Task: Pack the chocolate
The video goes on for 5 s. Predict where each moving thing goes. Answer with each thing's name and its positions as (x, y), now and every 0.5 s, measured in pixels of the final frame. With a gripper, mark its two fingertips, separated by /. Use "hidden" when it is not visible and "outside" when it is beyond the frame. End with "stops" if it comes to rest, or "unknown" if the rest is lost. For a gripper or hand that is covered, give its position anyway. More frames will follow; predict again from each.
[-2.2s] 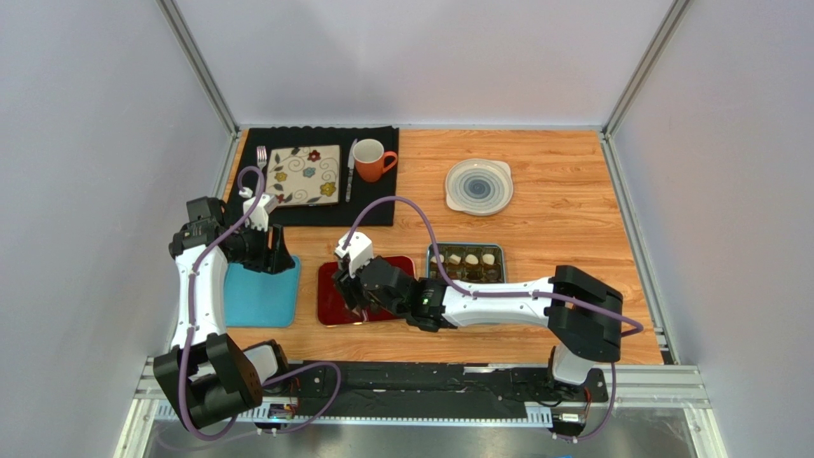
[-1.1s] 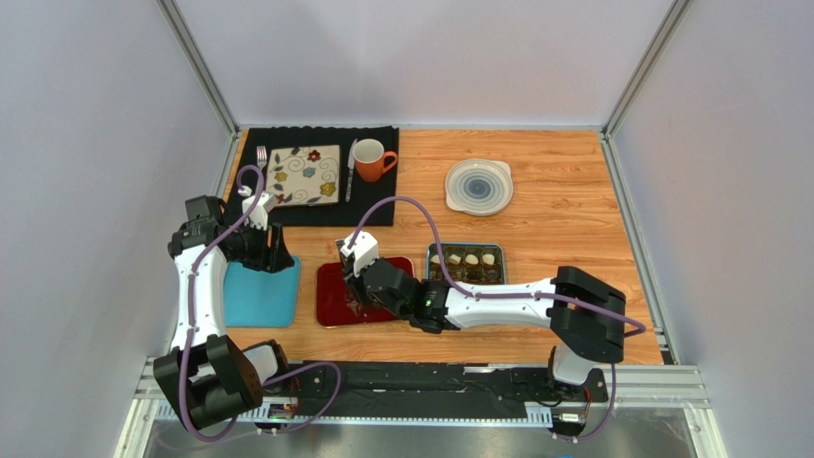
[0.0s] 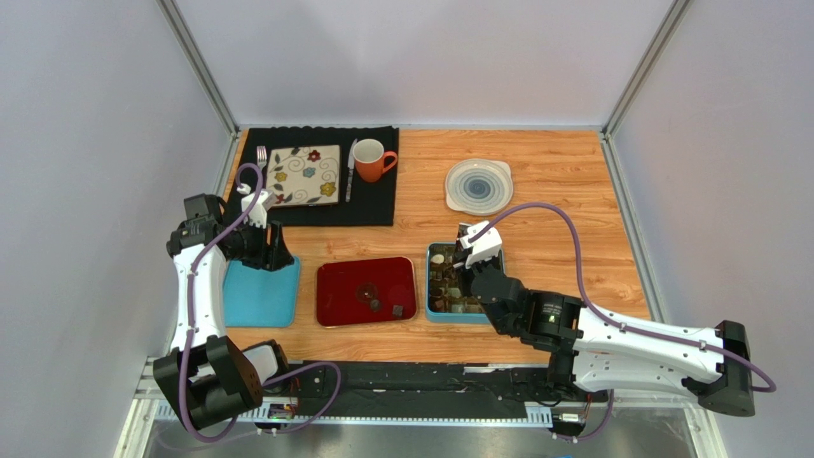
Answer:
metal tongs: (460, 261) (449, 259) (395, 259) (367, 259) (367, 252) (377, 241) (380, 234) (379, 233) (371, 254) (361, 287) (362, 289)
robot's left gripper: (277, 255)/(293, 259) (278, 255)/(294, 259) (283, 253)/(299, 257) (317, 251)/(332, 258) (330, 238)/(344, 245) (340, 259)/(347, 273) (344, 266)/(349, 288) (341, 260)/(348, 283) (343, 259)/(349, 283) (344, 272)/(348, 294) (342, 275)/(346, 293)
robot's right gripper: (455, 257)/(461, 255) (447, 258)/(453, 256) (383, 258)/(388, 255) (362, 262)/(367, 259) (353, 265)/(359, 261) (367, 241)/(377, 236) (372, 237)/(382, 235) (367, 225)/(381, 225) (362, 227)/(377, 228) (359, 229)/(369, 230) (375, 287)/(389, 279)

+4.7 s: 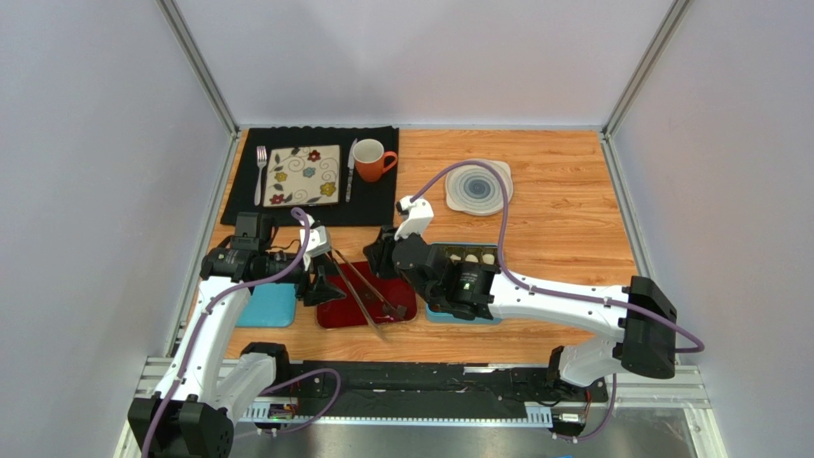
metal tongs: (362, 289) (362, 289) (362, 289) (362, 289) (364, 287) (368, 277) (381, 266) (383, 261) (385, 264) stops
robot's left gripper: (343, 274)/(347, 294) (342, 274)/(346, 293) (341, 273)/(345, 291) (341, 271)/(345, 290) (340, 270)/(344, 288) (340, 271)/(344, 289) (335, 263)/(341, 278) (332, 252)/(343, 260) (336, 266)/(346, 273) (336, 273)/(345, 281) (334, 278)/(343, 286)
robot's right gripper: (366, 250)/(374, 248) (365, 289)/(382, 276) (346, 290)/(366, 269) (350, 305)/(368, 279) (352, 296)/(364, 281) (355, 278)/(362, 270) (368, 265)/(376, 258) (370, 258)/(381, 251) (369, 262)/(381, 253) (371, 266)/(383, 257) (370, 269)/(381, 261)

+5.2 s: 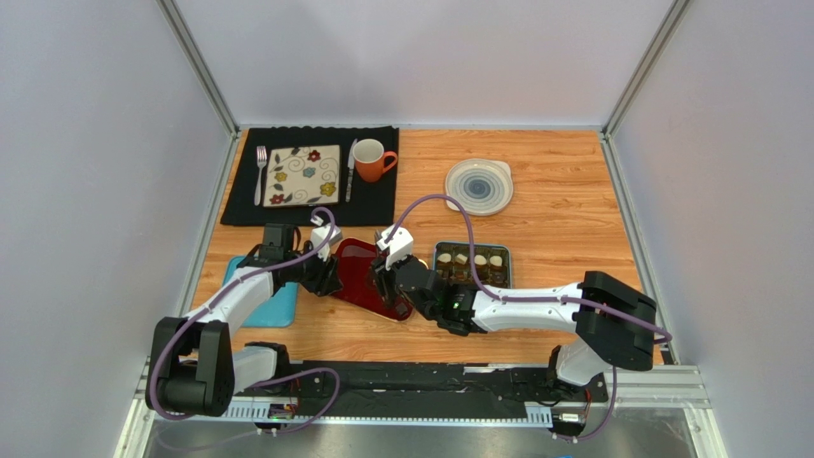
metal tongs: (384, 268) (393, 253) (465, 249) (488, 253) (489, 253) (460, 260) (410, 269) (398, 275) (398, 276) (400, 275) (409, 271)
dark chocolate piece: (390, 302) (395, 286) hidden hidden (480, 293) hidden hidden hidden hidden hidden hidden
robot's left gripper: (334, 278)/(343, 285) (327, 255)/(337, 264) (326, 259)/(336, 268) stops
robot's right gripper: (370, 269)/(380, 262) (382, 251)/(390, 246) (451, 247)/(461, 243) (476, 248)/(487, 246) (473, 246)/(489, 243) (446, 250)/(456, 246) (395, 268)/(404, 261) (380, 274)/(395, 263) (380, 274)/(394, 264) (385, 277)/(398, 268) (393, 269)/(401, 264)

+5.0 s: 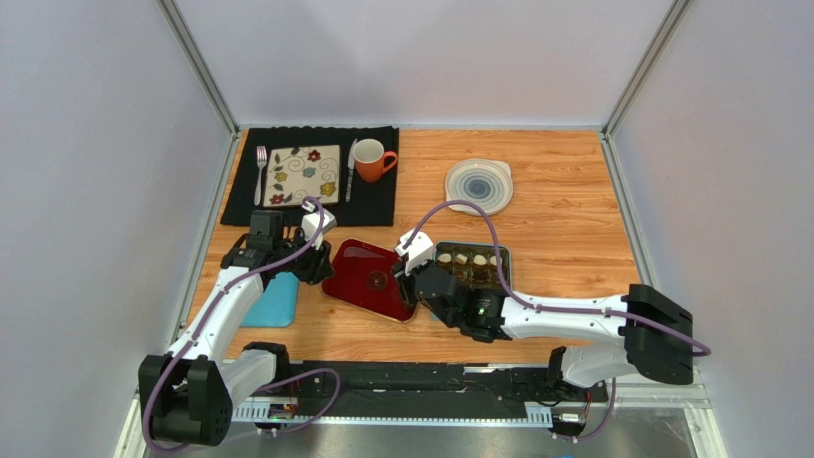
metal tongs: (406, 272) (487, 249) (507, 255) (507, 257) (513, 252) (542, 242) (537, 250) stops
dark square chocolate: (408, 304) hidden (497, 289) stops
robot's left gripper: (326, 265)/(334, 272) (327, 265)/(334, 271) (327, 265)/(334, 271) (327, 266)/(334, 271) (327, 267)/(333, 272) (328, 267)/(334, 273) (327, 268)/(333, 274) (313, 266)/(320, 271) (298, 274)/(305, 277) (295, 285)/(302, 288) (299, 282)/(299, 282)
robot's right gripper: (392, 271)/(400, 266) (474, 233)/(483, 232) (499, 251)/(508, 250) (503, 250)/(516, 250) (504, 244)/(518, 244) (551, 228)/(557, 230) (535, 237)/(541, 238) (523, 234)/(557, 242) (531, 186)/(569, 195) (509, 196)/(541, 200) (505, 219)/(530, 222)

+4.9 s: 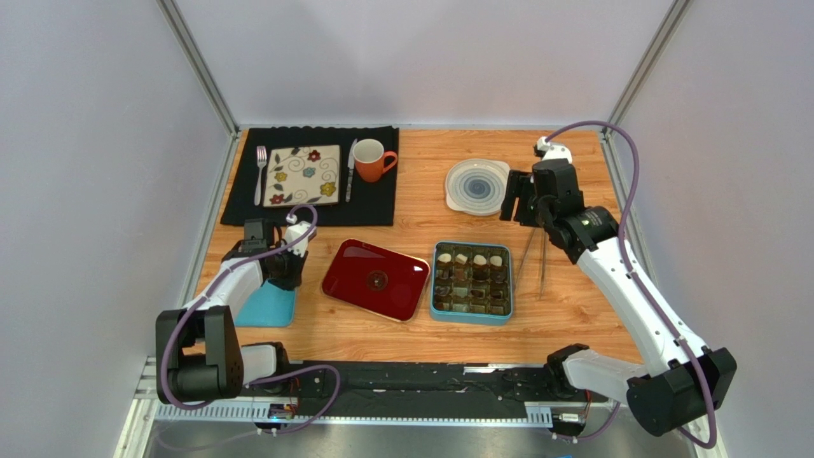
red tray: (375, 280) (375, 280) (375, 280) (359, 281) (348, 281) stops
blue chocolate tin: (472, 282) (472, 282) (472, 282) (452, 281) (444, 280) stops
blue tin lid: (262, 291) (273, 265) (287, 220) (333, 216) (353, 218) (374, 239) (393, 263) (398, 270) (408, 281) (410, 274) (445, 260)
dark chocolate piece: (462, 294) (462, 294) (462, 294) (442, 291) (434, 290) (434, 290) (434, 290) (434, 290) hidden hidden hidden
dark chocolate piece: (480, 293) (480, 293) (480, 293) (460, 291) (452, 290) (452, 290) (452, 290) (452, 290) (452, 290) hidden hidden
dark square chocolate: (497, 293) (497, 293) (497, 293) (477, 293) (469, 290) (469, 290) (469, 290) (469, 290) (469, 290) (469, 290) hidden
robot's left gripper: (298, 281)/(300, 282) (297, 269)/(297, 269) (310, 225)/(310, 225) (339, 219)/(339, 219) (351, 221)/(351, 221) (373, 245)/(373, 245) (388, 263)/(388, 263) (391, 272)/(391, 272) (390, 270)/(390, 270) (374, 173)/(363, 188) (343, 178)/(358, 196)
robot's right gripper: (504, 206)/(533, 209) (510, 236)/(529, 240) (514, 260)/(528, 263) (495, 272)/(505, 274) (453, 195)/(482, 184) (445, 206)/(454, 169) (457, 240)/(452, 193) (429, 253)/(416, 215) (428, 256)/(427, 255) (426, 252)/(425, 249) (461, 241)/(463, 241)

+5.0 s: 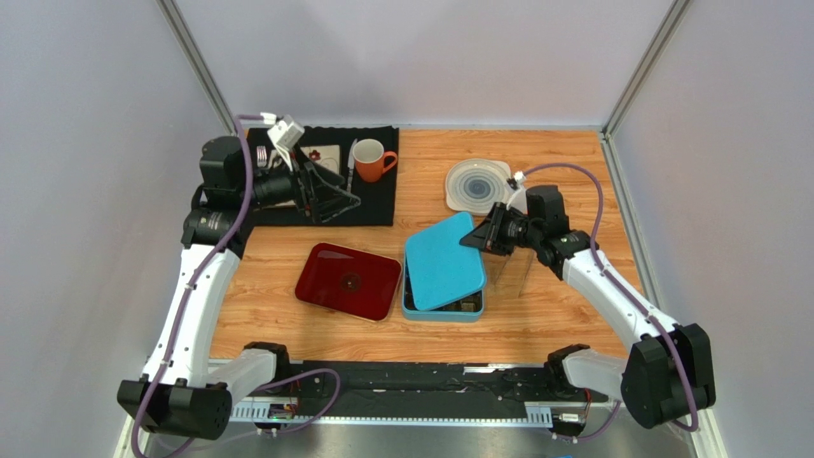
robot's left gripper: (343, 178)/(358, 196) (337, 235)/(355, 248) (336, 237)/(354, 253) (336, 238)/(354, 254) (337, 238)/(354, 255) (336, 241)/(354, 257) stops
robot's right gripper: (461, 241)/(463, 241) (476, 243)/(477, 245) (475, 249)/(476, 251) (477, 267)/(485, 277) (483, 264)/(500, 275) (485, 237)/(512, 254) (476, 235)/(505, 253) (465, 236)/(494, 253) (454, 231)/(483, 246) (447, 227)/(477, 242) (453, 229)/(484, 242)

